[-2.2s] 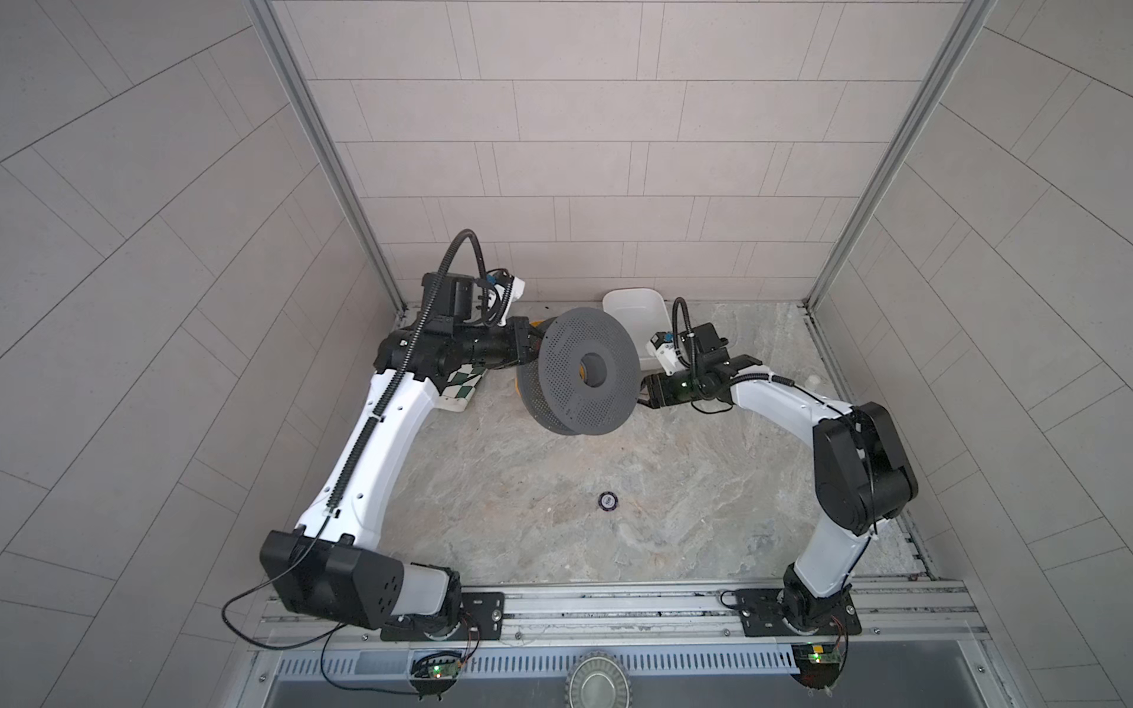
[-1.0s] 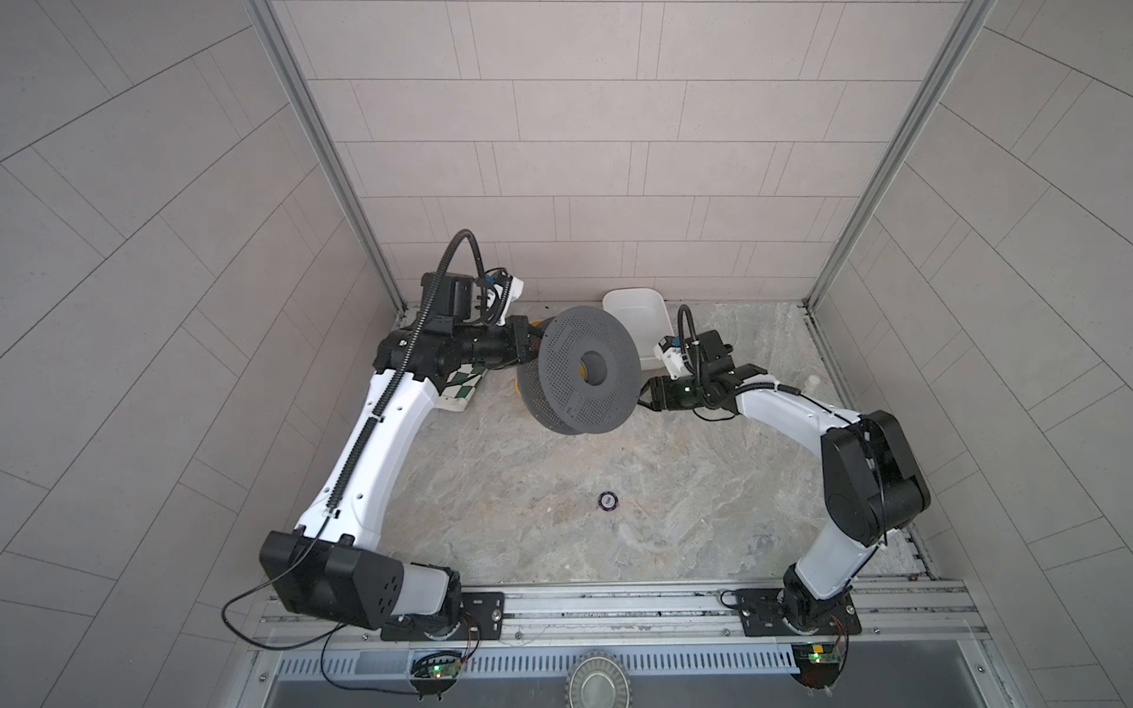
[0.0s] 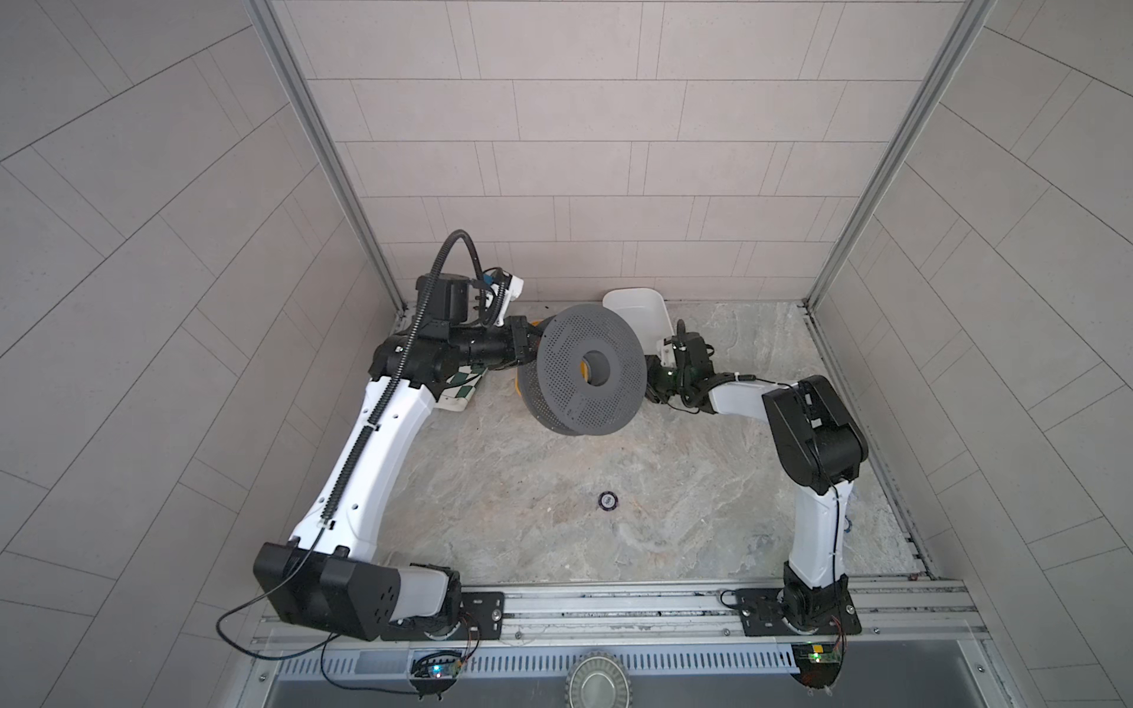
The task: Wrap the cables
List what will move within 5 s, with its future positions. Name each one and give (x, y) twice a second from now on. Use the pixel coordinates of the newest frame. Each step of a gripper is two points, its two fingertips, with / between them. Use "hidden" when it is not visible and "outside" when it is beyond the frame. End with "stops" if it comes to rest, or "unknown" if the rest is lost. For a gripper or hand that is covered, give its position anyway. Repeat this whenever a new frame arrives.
grey perforated spool: (582, 370) (582, 368) (575, 362) (568, 352) (569, 342) (588, 363) (608, 383) (621, 402) (626, 410) (621, 404) (614, 396)
left gripper: (559, 336)/(549, 350) (559, 336)/(549, 350) (552, 333)/(542, 345) (545, 328)/(536, 338) (545, 325)/(536, 332) (569, 340)/(560, 345) (594, 355)/(583, 358) (610, 369)/(599, 372) (615, 374)/(604, 379) (608, 367)/(597, 375) (597, 361)/(588, 369)
right gripper: (634, 377)/(634, 384) (634, 381)/(634, 388) (644, 377)/(645, 382) (653, 383)/(655, 387) (654, 399)/(657, 402) (637, 383)/(642, 386) (621, 367)/(626, 369) (619, 337)/(623, 341) (634, 325)/(637, 329) (652, 343)/(654, 348) (656, 351)/(659, 357)

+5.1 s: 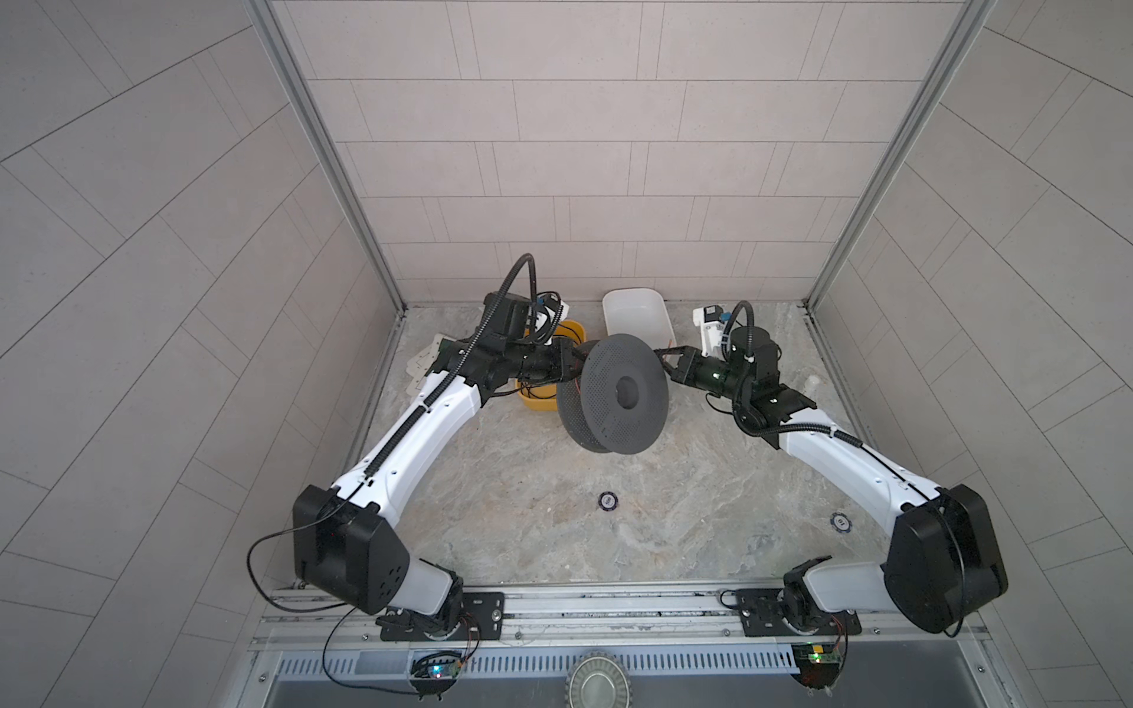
grey perforated spool: (612, 395) (613, 387) (617, 383) (618, 379) (620, 375) (621, 373) (626, 370) (627, 362) (627, 353) (627, 346) (626, 343)
thin red cable: (620, 379) (620, 373) (623, 372) hidden hidden hidden hidden hidden (648, 381) hidden hidden
left gripper: (595, 359)/(586, 368) (593, 353)/(585, 362) (595, 350)/(586, 361) (595, 348)/(586, 359) (595, 345)/(586, 355) (595, 343)/(586, 354) (597, 341)/(588, 353) (595, 336)/(588, 349) (592, 330)/(586, 344) stops
right gripper: (657, 352)/(660, 359) (661, 350)/(663, 358) (663, 353)/(664, 360) (666, 357)/(666, 364) (668, 361)/(668, 368) (672, 361)/(672, 368) (679, 362)/(679, 369) (680, 376)/(680, 386) (674, 383)/(671, 392) (673, 377)/(668, 387) (669, 371)/(666, 382)

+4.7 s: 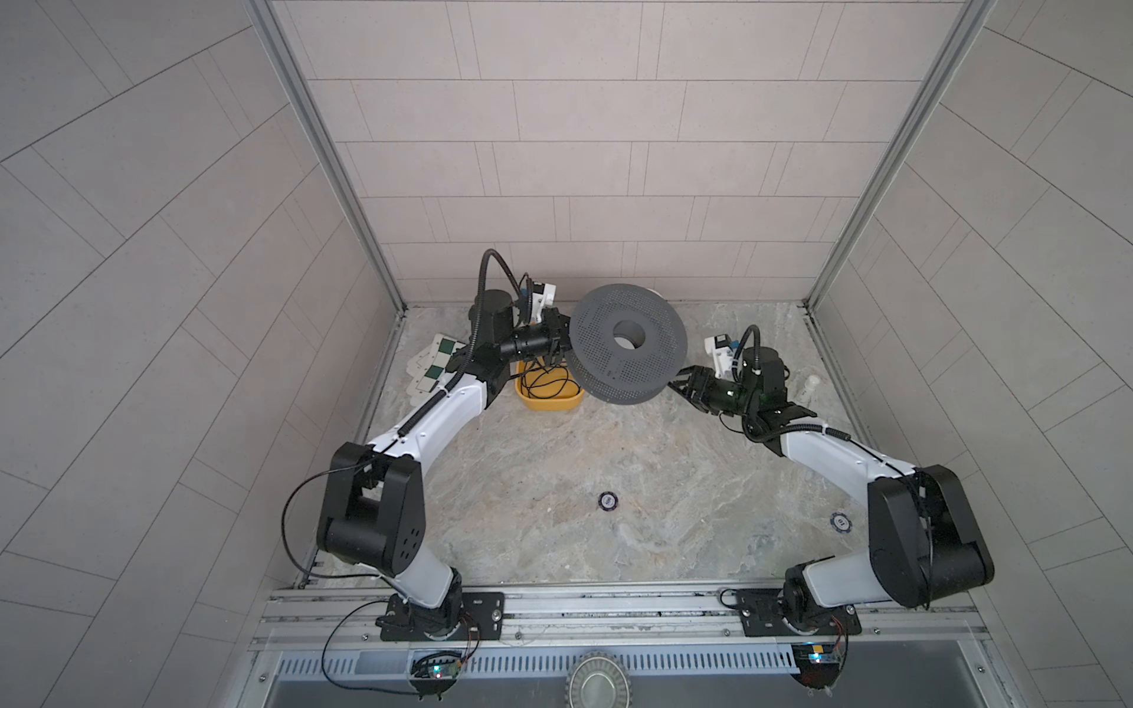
left gripper: (589, 326)/(586, 340) (588, 326)/(585, 340) (588, 326)/(584, 340) (587, 327)/(583, 341) (586, 329)/(582, 343) (584, 332)/(582, 346) (584, 333)/(582, 347) (585, 335)/(584, 349) (589, 340)/(588, 354) (588, 348)/(587, 362) (583, 352)/(581, 366)
right gripper: (673, 373)/(667, 384) (667, 370)/(665, 381) (663, 368)/(663, 379) (661, 364)/(661, 373) (658, 359)/(658, 368) (651, 359)/(651, 368) (641, 357)/(641, 366) (626, 348)/(626, 356) (617, 322)/(617, 329) (620, 288)/(620, 293) (645, 259)/(645, 263)

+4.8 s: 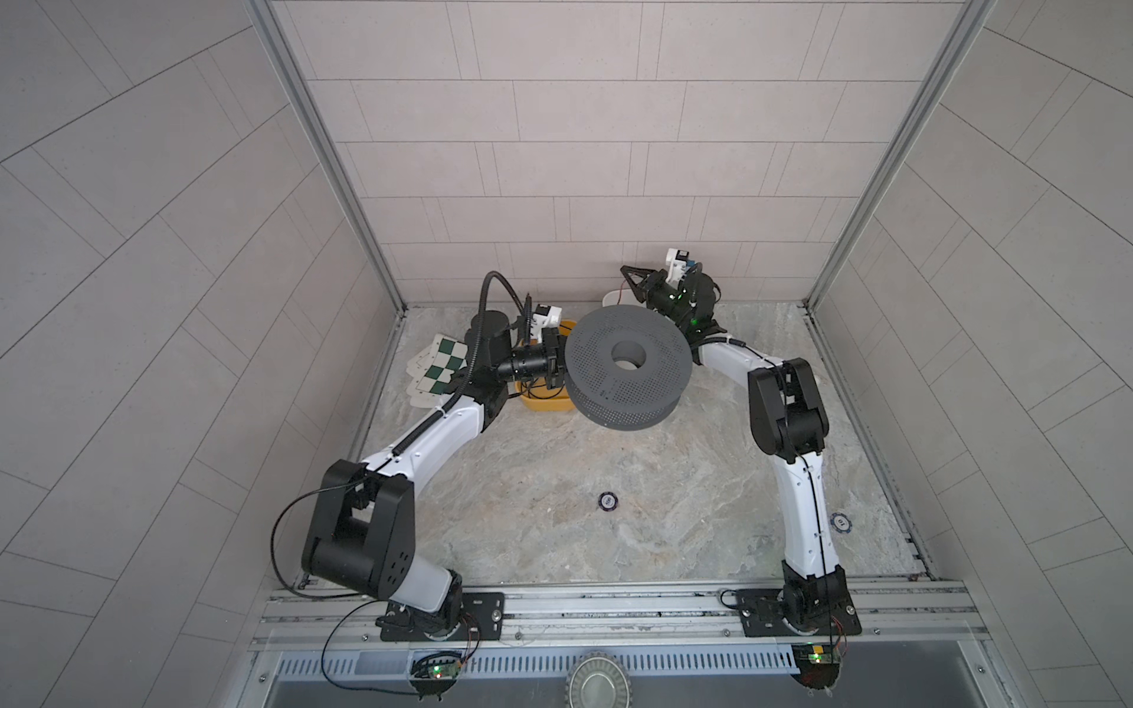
grey perforated spool: (627, 366) (612, 363) (607, 353) (607, 352) (618, 368) (630, 383) (634, 387) (634, 382) (631, 369) (628, 356) (626, 349)
thin red cable: (623, 340) (635, 333) (630, 348) (620, 361) (610, 371) (609, 379) hidden hidden hidden hidden hidden
left gripper: (588, 352)/(586, 366) (575, 352)/(574, 365) (569, 346)/(567, 357) (568, 344)/(566, 355) (580, 354)/(576, 364) (592, 362)/(587, 373) (598, 364)/(592, 376) (597, 359)/(593, 371) (593, 350)/(589, 362) (588, 340)/(586, 352) (586, 335)/(584, 348)
right gripper: (621, 267)/(621, 271) (680, 246)/(680, 251) (669, 276)/(670, 281) (634, 307)/(635, 313) (577, 328)/(580, 333) (568, 325)/(571, 330) (597, 314)/(599, 319) (621, 311)/(623, 317) (641, 313)/(643, 320) (661, 314)/(663, 323) (669, 314)/(671, 327)

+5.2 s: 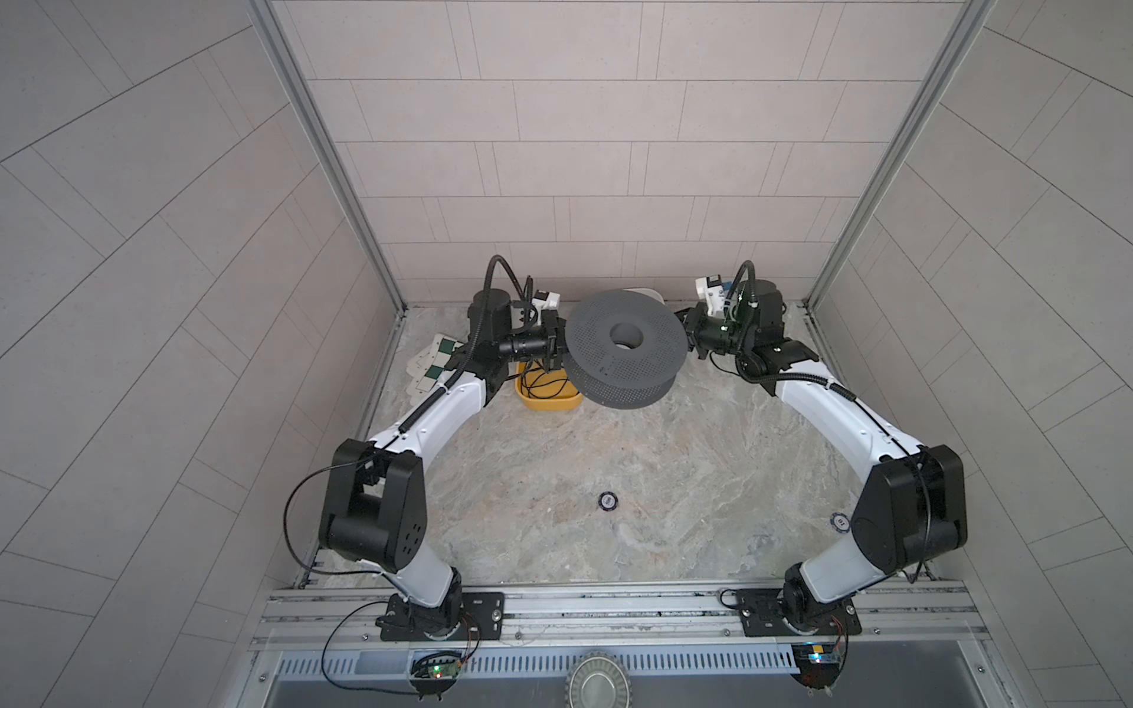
grey perforated spool: (625, 349) (625, 349) (623, 349) (621, 345) (618, 342) (620, 343) (618, 345) (627, 342) (645, 343) (651, 375) (646, 410)
left gripper: (586, 335)/(584, 347) (586, 335)/(584, 347) (584, 335)/(582, 347) (582, 333)/(581, 345) (579, 331)/(577, 343) (579, 331)/(577, 343) (579, 324)/(577, 347) (578, 320)/(577, 351) (582, 333)/(577, 363) (580, 344)/(573, 371) (576, 348)/(569, 374)
right gripper: (669, 313)/(671, 329) (669, 313)/(671, 336) (667, 317)/(669, 343) (662, 319)/(664, 343) (659, 326)/(660, 342) (662, 329)/(662, 342) (661, 333)/(659, 346) (669, 335)/(667, 347) (686, 340)/(684, 353) (689, 369)/(688, 381) (682, 398)/(681, 411)

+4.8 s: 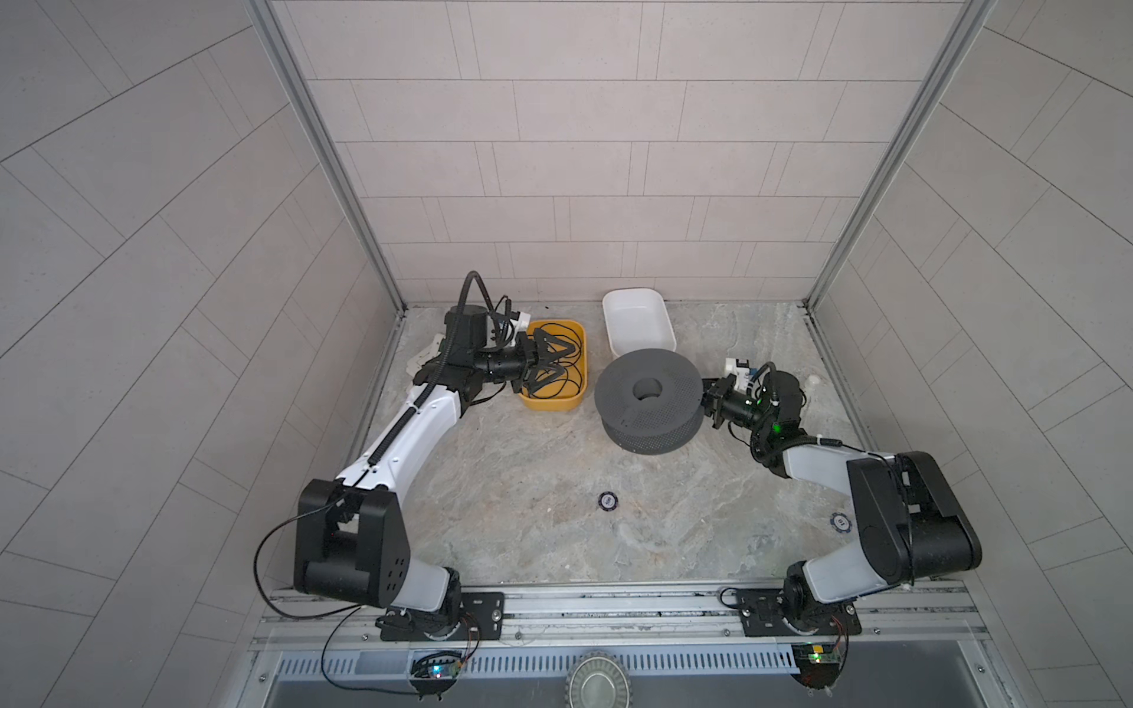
grey perforated spool: (650, 402) (642, 418) (637, 420) stops
left gripper: (577, 347)/(570, 373) (575, 349)/(568, 375) (575, 349)/(568, 375) (575, 349)/(568, 375) (575, 349)/(568, 375) (575, 349)/(568, 375) (575, 349)/(568, 375) (575, 351)/(566, 376) (571, 355)/(554, 376) (549, 364)/(526, 376) (519, 377)/(496, 382)
right gripper: (687, 391)/(685, 404) (677, 406)/(675, 418) (670, 407)/(668, 420) (667, 408)/(666, 421) (667, 404)/(666, 421) (667, 398)/(668, 421) (668, 396)/(672, 418) (674, 397)/(681, 415) (687, 393)/(699, 405) (709, 388)/(724, 395) (735, 393)/(749, 398)

